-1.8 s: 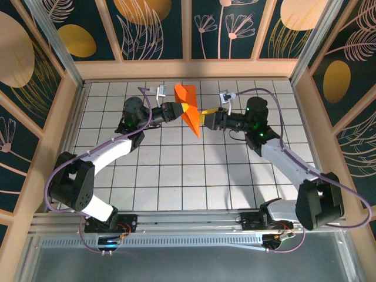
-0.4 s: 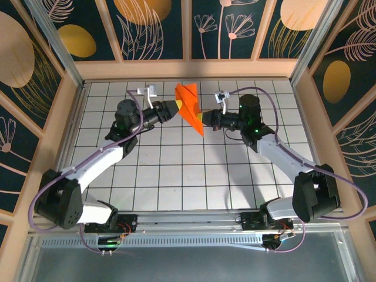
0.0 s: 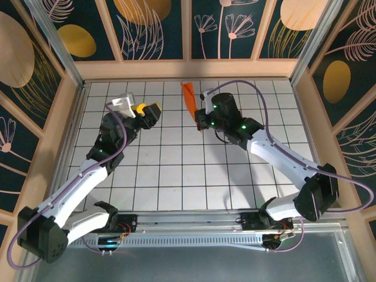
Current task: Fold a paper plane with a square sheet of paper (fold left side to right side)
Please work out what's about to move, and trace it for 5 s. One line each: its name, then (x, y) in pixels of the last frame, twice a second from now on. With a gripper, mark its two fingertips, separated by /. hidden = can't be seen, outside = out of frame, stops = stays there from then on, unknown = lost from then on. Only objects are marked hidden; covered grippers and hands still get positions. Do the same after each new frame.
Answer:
orange paper: (192, 105) (203, 118) (201, 134) (199, 136) (199, 136) (199, 137) (198, 138) (193, 138) (191, 140) (192, 143) (193, 147)
robot's left gripper: (145, 105)/(157, 103) (109, 113)/(128, 106) (109, 114)/(129, 108) (127, 111)/(145, 107) (164, 128)/(175, 124) (184, 128)/(192, 125) (192, 126)/(193, 126) (186, 128)/(186, 128) (186, 130)/(186, 130) (185, 134)/(185, 134) (185, 136)/(185, 136)
robot's right gripper: (196, 113)/(197, 113) (205, 123)/(205, 123) (200, 141)/(201, 140) (188, 137)/(203, 133) (218, 128)/(232, 132) (222, 127)/(234, 133) (221, 127)/(233, 133) (213, 134)/(220, 136) (200, 143)/(205, 142) (198, 139)/(201, 137) (199, 132)/(200, 132)

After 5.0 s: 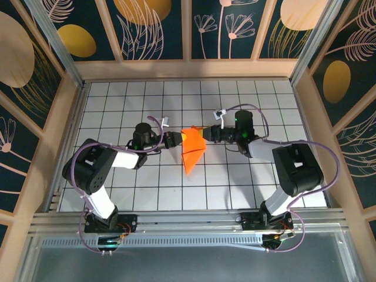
orange paper: (193, 147) (194, 149) (195, 151) (196, 151) (197, 151) (200, 151) (201, 151) (203, 150) (204, 148) (207, 149) (208, 148)
robot's left gripper: (185, 136)/(185, 136) (177, 130)/(183, 130) (191, 151)/(199, 154) (193, 155)/(203, 160) (190, 158)/(199, 163) (193, 160)/(196, 162) (194, 159)/(194, 159) (198, 159)/(199, 159) (205, 155)/(205, 155) (208, 156)/(208, 156) (208, 155)/(208, 155)
robot's right gripper: (199, 132)/(200, 132) (202, 134)/(202, 134) (204, 136)/(204, 136) (204, 137)/(204, 137) (204, 138)/(204, 138) (205, 138)/(205, 138) (208, 137)/(209, 138) (230, 131)/(236, 135) (222, 143)/(227, 146) (213, 143)/(217, 146) (211, 143)/(215, 147)

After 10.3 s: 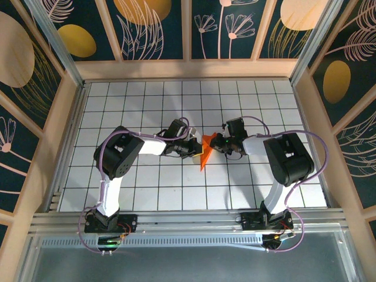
robot's left gripper: (202, 152)/(202, 152) (194, 144)/(197, 143) (206, 150)/(206, 150) (206, 158)/(206, 158) (205, 160)/(205, 160) (204, 162)/(204, 162) (203, 162)/(204, 162) (203, 162)/(203, 162) (202, 161)/(202, 161) stops

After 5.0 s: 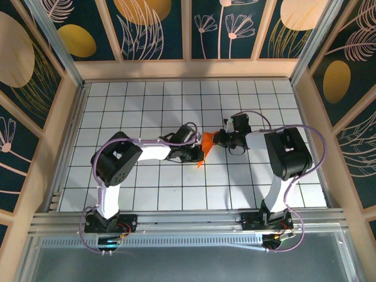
robot's right gripper: (214, 141)/(214, 141) (220, 131)/(220, 131) (224, 132)/(224, 132) (206, 145)/(206, 145) (204, 148)/(204, 148) stops

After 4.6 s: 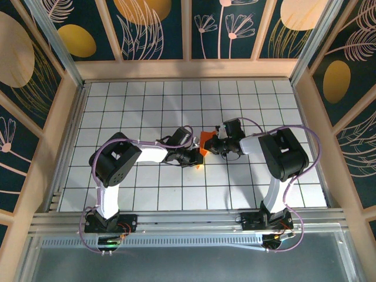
robot's left gripper: (203, 163)/(203, 163) (203, 164)/(203, 164) (201, 168)/(201, 168) (199, 169)/(199, 169) (202, 160)/(202, 160) (201, 162)/(201, 162) (201, 162)/(201, 162) (207, 153)/(207, 153) (208, 154)/(208, 154) (209, 152)/(209, 152) (206, 156)/(206, 156)
robot's right gripper: (204, 149)/(204, 149) (204, 149)/(204, 149) (204, 149)/(204, 149) (204, 149)/(204, 149) (204, 149)/(204, 149) (205, 147)/(205, 147) (209, 140)/(209, 140) stops

